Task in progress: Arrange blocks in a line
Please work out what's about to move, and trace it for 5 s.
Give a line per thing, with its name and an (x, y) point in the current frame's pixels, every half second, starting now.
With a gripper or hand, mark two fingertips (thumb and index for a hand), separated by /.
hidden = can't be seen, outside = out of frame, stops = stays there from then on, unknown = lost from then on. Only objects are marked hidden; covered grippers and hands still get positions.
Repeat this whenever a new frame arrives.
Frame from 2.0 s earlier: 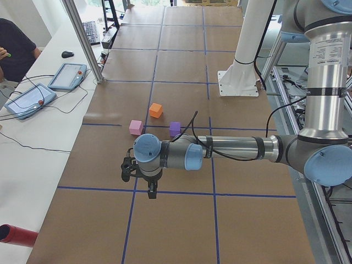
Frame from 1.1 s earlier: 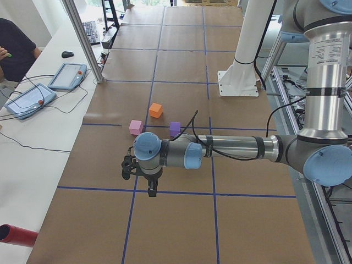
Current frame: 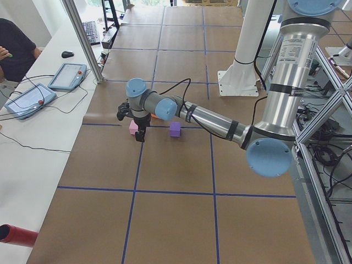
black robot gripper: (140, 141)/(141, 135) (142, 123)/(144, 118) (145, 118)/(149, 113) (148, 114)/(152, 109) (150, 113)/(154, 108) (150, 114)/(155, 109) (151, 114)/(156, 109) (152, 114)/(156, 109) (152, 114)/(157, 110) (151, 116)/(156, 111) (150, 118)/(154, 113)

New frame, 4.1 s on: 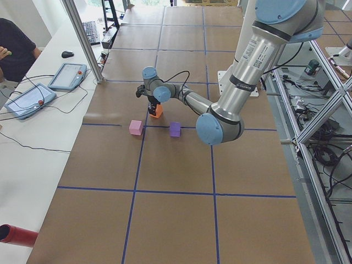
orange block: (156, 111) (154, 112) (152, 114) (152, 118) (153, 123) (153, 128) stops
black robot gripper: (152, 114)/(157, 110) (151, 116)/(155, 112) (150, 118)/(154, 113) (149, 122)/(153, 117) (150, 127)/(154, 122) (151, 132)/(155, 127) (150, 133)/(155, 128) stops
human hand: (9, 52)/(7, 50) (9, 54)/(8, 51) (10, 55)/(8, 52) (10, 56)/(9, 53) (11, 56)/(10, 53) (12, 55)/(10, 53) (12, 55)/(10, 52) (12, 56)/(11, 53) (13, 57)/(12, 54) stops

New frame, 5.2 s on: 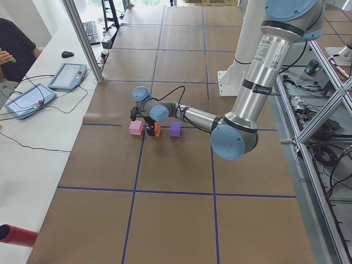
black robot gripper: (151, 135)/(155, 128) (152, 129)/(154, 123) (147, 127)/(148, 120) (147, 143)/(148, 136) (148, 165)/(150, 157) (150, 188)/(151, 179) (152, 193)/(153, 183) (153, 196)/(155, 186) stops

